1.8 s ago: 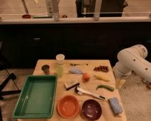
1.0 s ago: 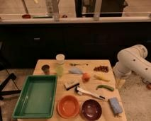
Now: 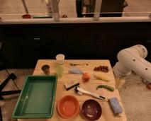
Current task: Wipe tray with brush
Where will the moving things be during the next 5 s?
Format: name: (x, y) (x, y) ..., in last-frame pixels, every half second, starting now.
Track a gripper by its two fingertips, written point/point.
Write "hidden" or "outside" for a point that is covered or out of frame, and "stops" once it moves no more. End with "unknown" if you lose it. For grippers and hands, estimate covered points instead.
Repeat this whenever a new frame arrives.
robot's right gripper: (117, 88)/(112, 71) (112, 87)/(110, 69) (102, 85)/(104, 69) (100, 85)/(102, 69) (99, 86)/(102, 71) (97, 96)/(104, 82) (96, 99)/(104, 85) (95, 100)/(104, 86) (94, 98)/(104, 86) (91, 97)/(102, 86) (88, 97)/(99, 88)

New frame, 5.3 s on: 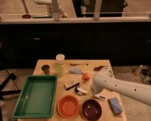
white dish brush: (89, 93) (89, 93) (89, 93) (89, 94) (89, 91) (89, 88) (89, 86) (78, 87) (73, 88) (70, 86) (65, 83)
robot's right gripper: (87, 98)/(98, 89) (86, 99)/(97, 90) (86, 100)/(96, 92) (90, 98)/(94, 95) (91, 95)/(92, 94) (92, 91)/(93, 90) (92, 89)/(92, 88) (82, 89)/(82, 88) (77, 90)/(77, 89) (77, 90)/(77, 89) (70, 84)/(71, 83)

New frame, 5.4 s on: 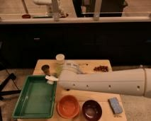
white dish brush: (61, 81) (57, 81) (53, 83) (53, 84) (49, 85) (41, 89) (43, 90) (45, 90) (46, 91) (46, 91) (48, 87)
robot's right gripper: (65, 81)/(65, 80) (59, 82)/(60, 81) (56, 84)/(56, 83) (57, 84)/(57, 83) (53, 85)/(52, 84) (46, 87)/(45, 86) (47, 87)/(47, 86) (50, 88)/(49, 87) (50, 89)/(50, 89) (50, 89)/(50, 89) (53, 87)/(53, 86)

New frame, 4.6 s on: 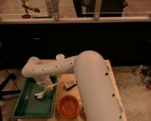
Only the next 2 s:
white dish brush: (46, 91) (48, 86) (43, 87) (40, 90) (42, 92)
robot's right gripper: (51, 89)/(51, 88) (53, 86)/(53, 85) (47, 85)/(47, 84) (43, 89)/(43, 88) (49, 92)/(49, 91)

